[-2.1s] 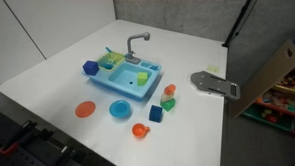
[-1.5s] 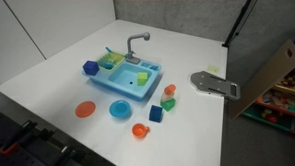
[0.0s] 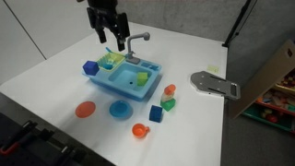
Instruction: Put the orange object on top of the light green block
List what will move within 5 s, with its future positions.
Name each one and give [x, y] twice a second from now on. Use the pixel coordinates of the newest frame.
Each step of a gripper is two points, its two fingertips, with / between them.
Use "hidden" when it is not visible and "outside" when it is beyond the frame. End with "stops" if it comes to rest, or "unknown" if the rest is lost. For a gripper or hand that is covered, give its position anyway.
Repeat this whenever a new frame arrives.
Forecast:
orange cylinder: [170, 89] [170, 89] [170, 89] [170, 89] [170, 89] [170, 89] [170, 89] [170, 89] [170, 89] [170, 85] [169, 79]
gripper: [121, 51]/[104, 44] [129, 68]/[113, 59] [134, 69]/[119, 60] [148, 72]/[133, 62] [162, 76]/[148, 65] [174, 84]/[162, 72] [176, 91]/[165, 77] [176, 93]/[166, 79] [176, 97]/[167, 82] [176, 96]/[169, 84] [172, 88]/[169, 83]

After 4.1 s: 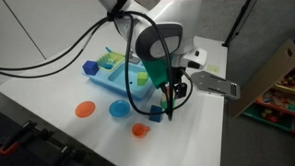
orange cylinder: [170, 89] [169, 84] [169, 79] [167, 71] [153, 63] [136, 64] [136, 64] [140, 65] [142, 67] [143, 70] [143, 72]
gripper: [176, 98]/[167, 83] [175, 94]/[169, 84] [172, 87]/[168, 82] [172, 73]/[168, 67] [157, 62]/[153, 57] [138, 65]/[133, 60] [139, 64]/[134, 61] [144, 65]/[139, 62] [147, 66]/[142, 64] [147, 69]/[142, 67] [148, 71]/[143, 69]

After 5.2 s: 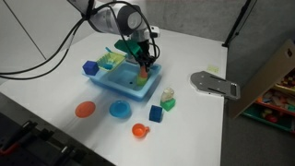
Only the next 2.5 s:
gripper: [148, 71]/[143, 69] [152, 66]/[141, 61] [148, 56]/[134, 51] [137, 46]/[119, 40] [114, 14]/[94, 9] outside

